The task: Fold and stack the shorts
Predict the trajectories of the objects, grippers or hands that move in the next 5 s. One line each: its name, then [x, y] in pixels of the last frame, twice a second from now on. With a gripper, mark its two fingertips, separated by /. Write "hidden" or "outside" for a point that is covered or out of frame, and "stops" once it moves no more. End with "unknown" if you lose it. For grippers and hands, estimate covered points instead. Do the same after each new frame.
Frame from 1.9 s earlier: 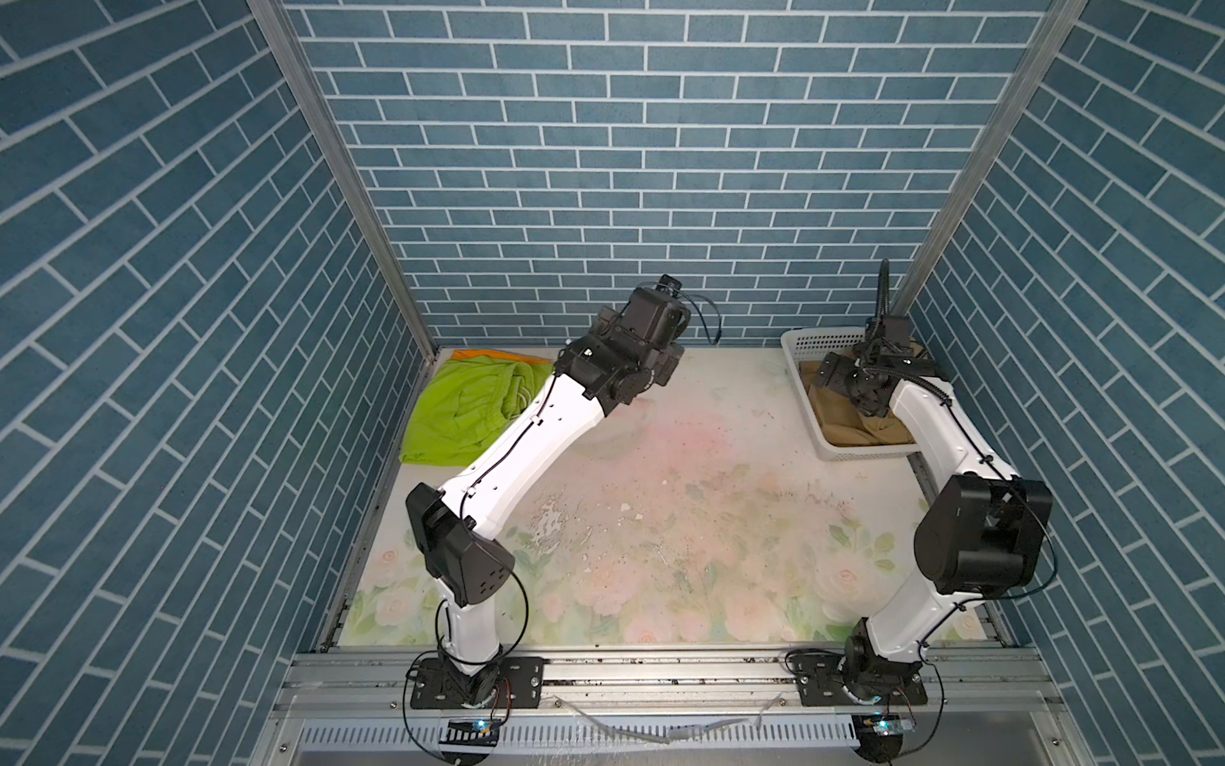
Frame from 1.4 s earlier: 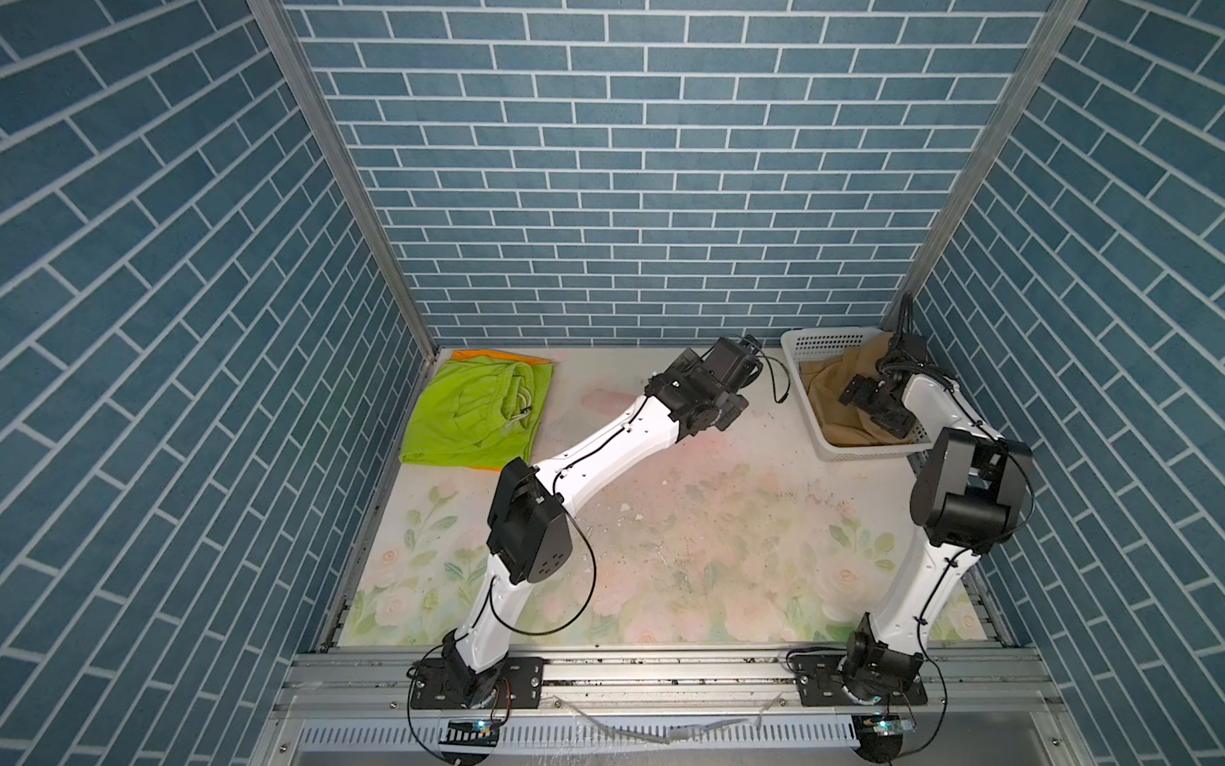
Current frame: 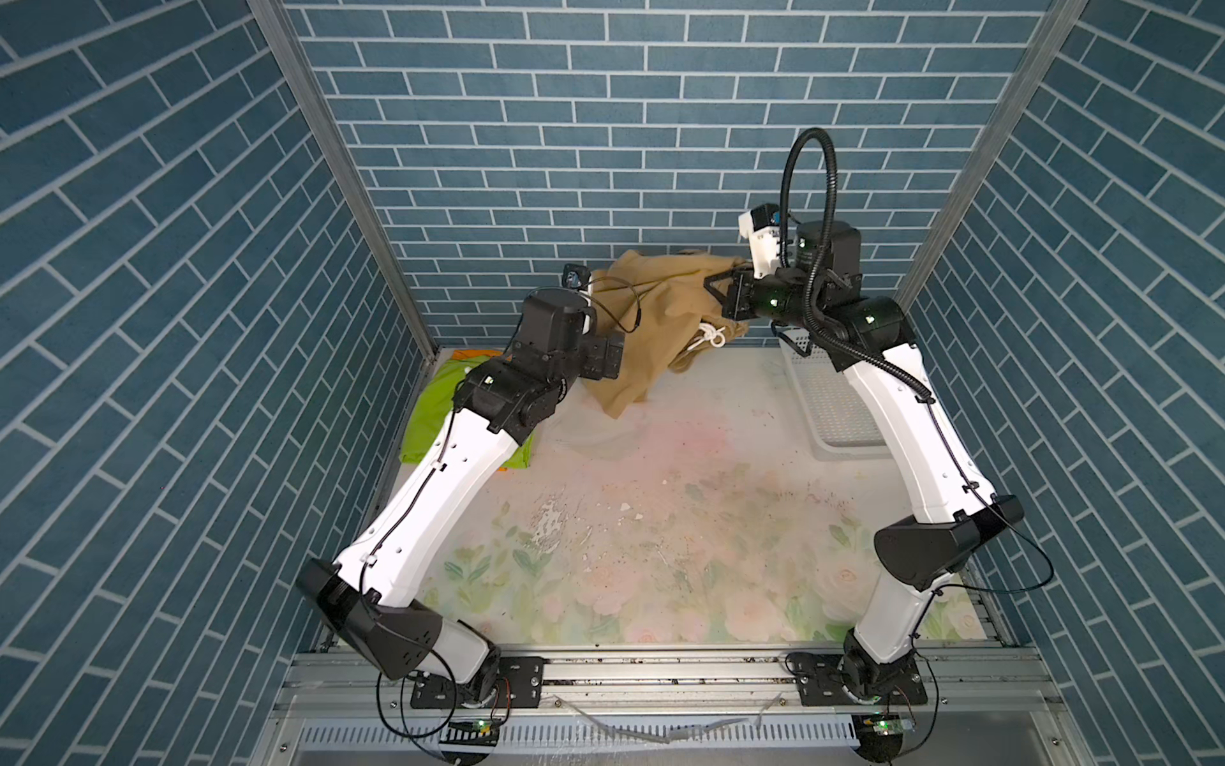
tan shorts: [658, 322] [647, 458] [651, 458] [700, 423] [669, 440] [658, 448] [665, 452] [674, 458] [672, 456] [672, 456] [664, 427]
robot's left gripper: [555, 325]/[613, 335] [558, 387]/[609, 391] [591, 429]/[638, 431] [598, 421]/[645, 423] [499, 397]/[547, 383] [553, 442]/[596, 431] [590, 458]/[634, 458] [644, 455]/[686, 471] [646, 465]/[684, 483] [662, 473]/[662, 473] [551, 367]/[553, 367]
robot's right gripper: [706, 283]/[709, 283] [714, 445]/[752, 453] [721, 454]/[742, 460] [771, 366]/[773, 367] [607, 473]/[614, 471] [696, 426]/[738, 431] [698, 455]/[719, 458] [727, 449]/[729, 449] [736, 479]/[738, 479] [741, 471]/[742, 472] [794, 438]/[795, 438]

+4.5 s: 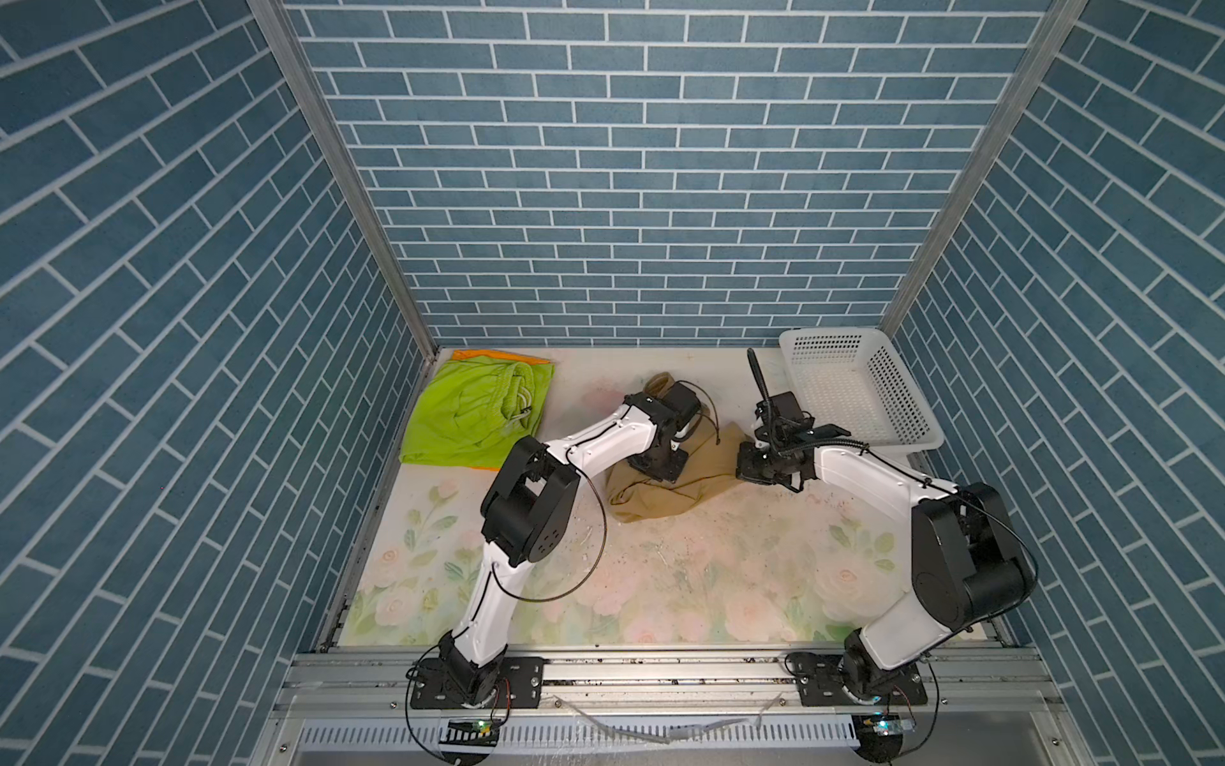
tan shorts: [672, 456] [664, 427] [662, 475] [662, 410] [670, 333] [665, 367] [690, 351] [692, 372] [648, 462] stops
robot's left gripper: [662, 473]/[662, 473] [551, 367]/[553, 367] [548, 481]/[549, 480] [534, 342]/[535, 342] [470, 250]/[471, 249] [505, 253]/[506, 253] [552, 235]/[553, 235] [529, 409]/[530, 409] [494, 467]/[532, 440] [542, 453]/[581, 434] [543, 466]/[577, 458]
robot's right gripper: [741, 471]/[742, 472] [794, 438]/[795, 438] [773, 522]/[774, 523] [804, 365]/[806, 365] [885, 260]/[887, 261] [824, 270]/[825, 271] [863, 241]/[864, 242] [811, 386]/[812, 387] [764, 459]/[801, 473] [717, 415]/[752, 428] [710, 457]/[746, 468]

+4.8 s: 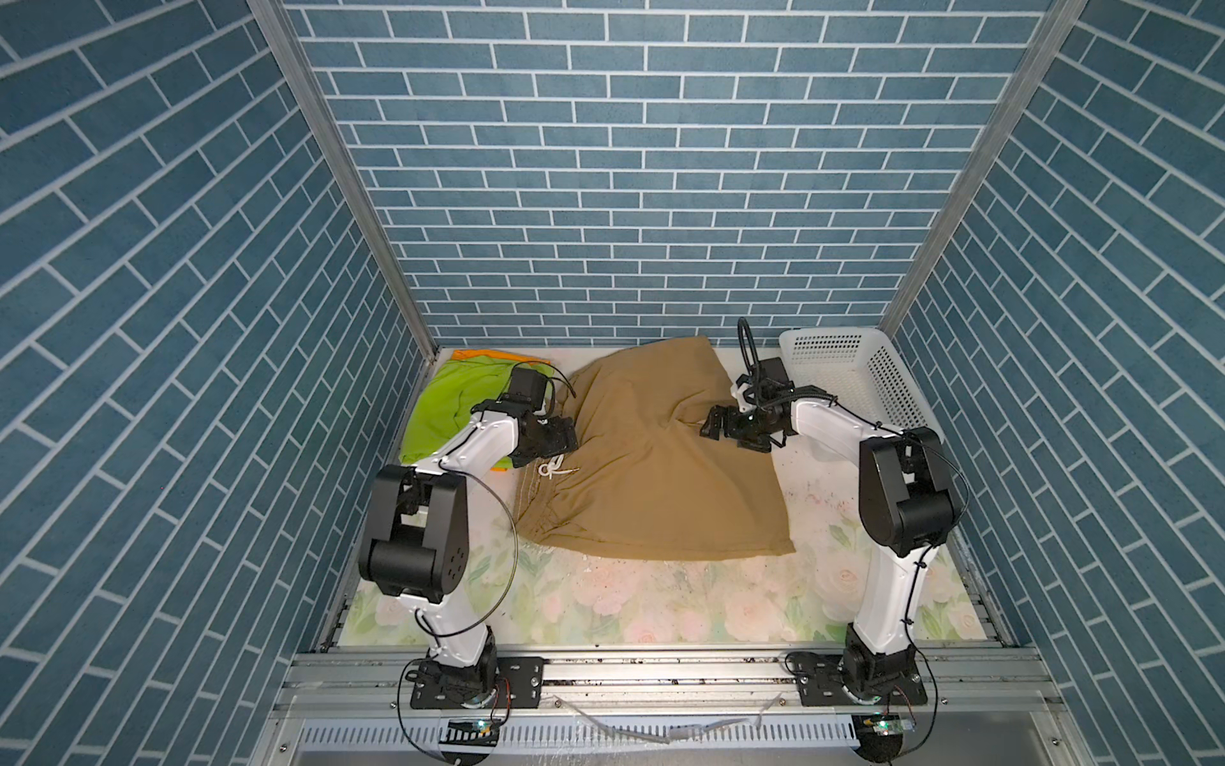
tan shorts: [649, 462] [649, 462] [649, 463] [651, 465] [645, 474] [649, 481] [668, 493] [662, 494] [663, 494] [666, 495] [680, 500]
robot's left gripper: [538, 454]/[575, 443] [539, 480]/[572, 474] [535, 498]/[562, 495] [551, 499]/[555, 498] [537, 513]/[538, 513] [550, 521]/[551, 521] [557, 521]/[567, 518] [526, 429]/[568, 414] [532, 442]/[574, 428] [533, 439]/[575, 427] [544, 422]/[580, 417]
robot's right gripper: [702, 433]/[738, 443] [716, 463]/[754, 473] [725, 477]/[762, 488] [739, 475]/[776, 489] [756, 482]/[789, 496] [768, 503]/[769, 504] [804, 522]/[810, 525] [760, 431]/[797, 444] [734, 422]/[760, 431] [754, 439]/[755, 440] [780, 485]/[781, 485]

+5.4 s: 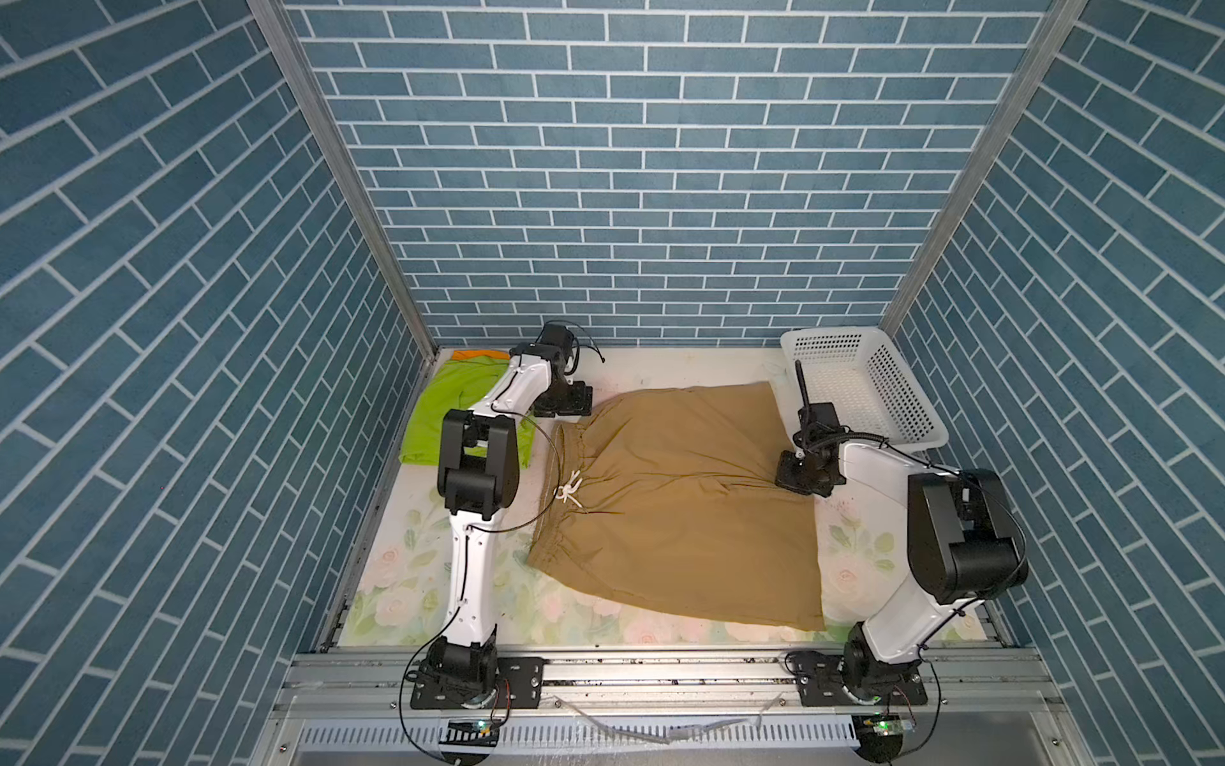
tan shorts: [685, 504] [687, 504] [687, 503] [687, 502] [687, 502] [687, 502] [687, 502] [687, 502] [686, 488] [682, 459] [679, 485]
robot's left gripper: [558, 411]/[590, 409] [561, 423]/[586, 421] [576, 430]/[577, 429] [573, 402]/[574, 402] [578, 412]/[579, 412] [577, 412]/[578, 412] [577, 412]/[578, 412] [577, 412]/[578, 412] [562, 386]/[563, 386] [564, 369]/[565, 368] [553, 394]/[558, 392]
robot's right gripper: [786, 484]/[787, 484] [788, 484]/[790, 484] [789, 483]/[790, 483] [783, 462]/[805, 470] [750, 391]/[785, 403] [739, 382]/[773, 391] [742, 382]/[764, 387] [750, 379]/[752, 380] [767, 352]/[768, 352] [783, 313]/[784, 314] [772, 419]/[773, 419]

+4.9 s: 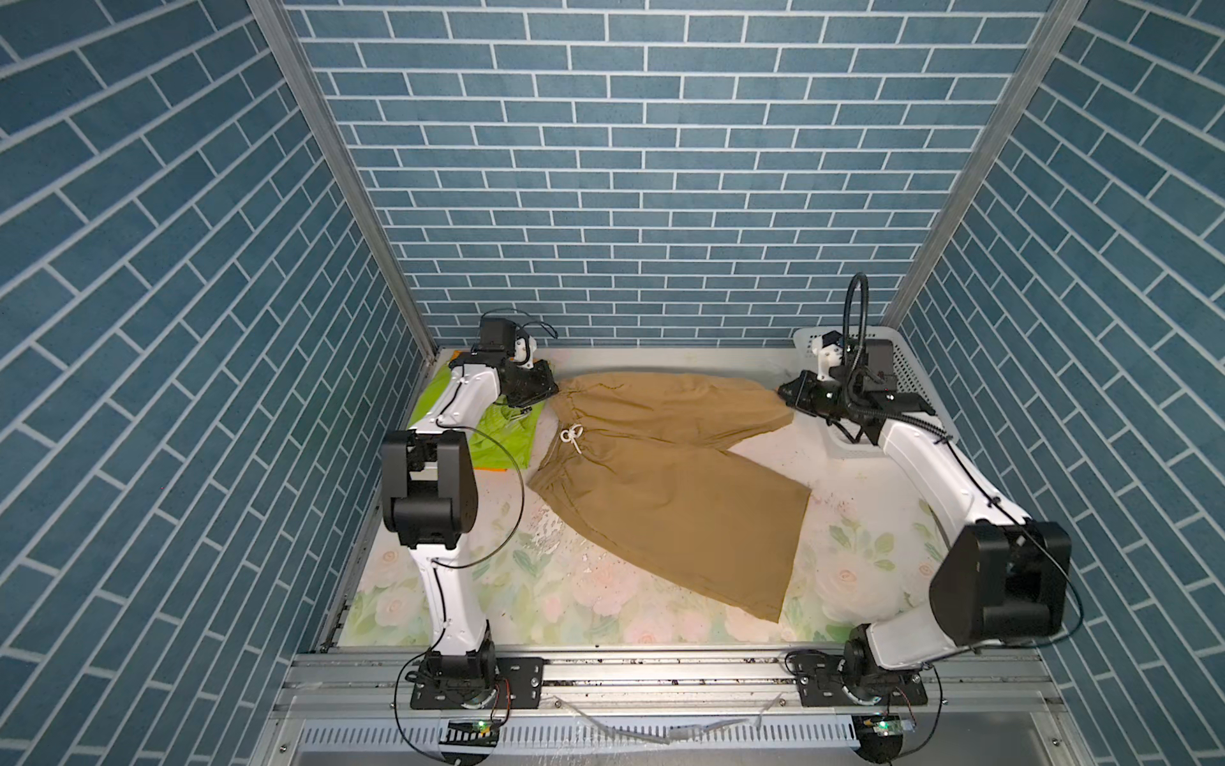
robot's left gripper: [555, 388]/[558, 386] [531, 463]/[546, 455] [531, 468]/[568, 444] [555, 481]/[591, 460] [574, 496]/[607, 473] [563, 476]/[594, 449] [558, 487]/[587, 457] [555, 487]/[584, 457] [551, 488]/[578, 458] [560, 471]/[572, 454] [554, 485]/[566, 467]
robot's right gripper: [779, 390]/[780, 390] [773, 546]/[774, 547] [770, 516]/[804, 535] [779, 504]/[803, 521] [782, 443]/[783, 443] [769, 424]/[799, 437] [771, 483]/[801, 498] [786, 464]/[812, 478] [787, 467]/[788, 468] [795, 464]/[796, 464] [796, 463]/[797, 464]

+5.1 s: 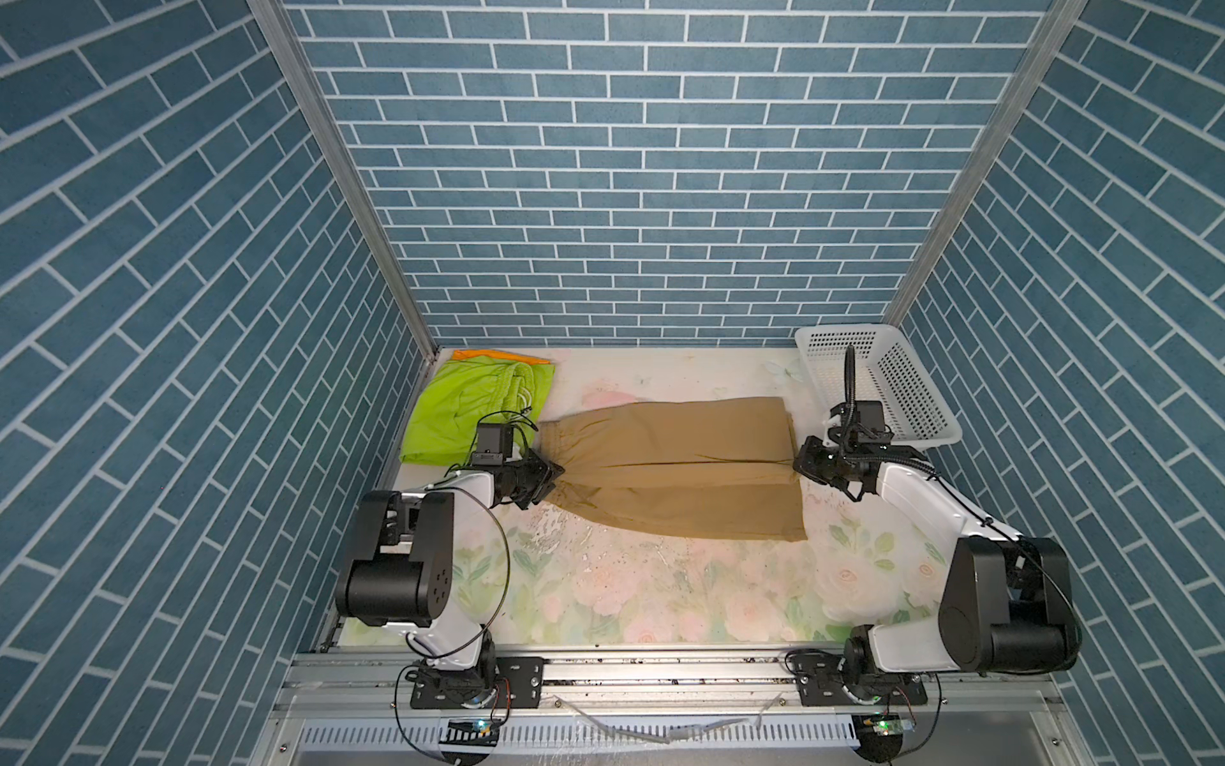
robot's left gripper: [555, 483]/[563, 470] [557, 460]/[558, 460] [552, 495]/[552, 494] [552, 501]/[552, 500] [546, 516]/[555, 501] [539, 461]/[566, 430] [574, 453]/[600, 424] [565, 458]/[590, 429] [585, 468]/[616, 444] [625, 511]/[659, 490] [658, 521]/[695, 504]
robot's right gripper: [796, 463]/[797, 464] [797, 458]/[798, 458] [796, 523]/[797, 523] [802, 525]/[803, 526] [801, 533]/[821, 546] [779, 472]/[816, 497] [666, 413]/[692, 431] [682, 413]/[706, 430] [713, 436]/[742, 449] [736, 495]/[769, 512] [768, 494]/[804, 517]

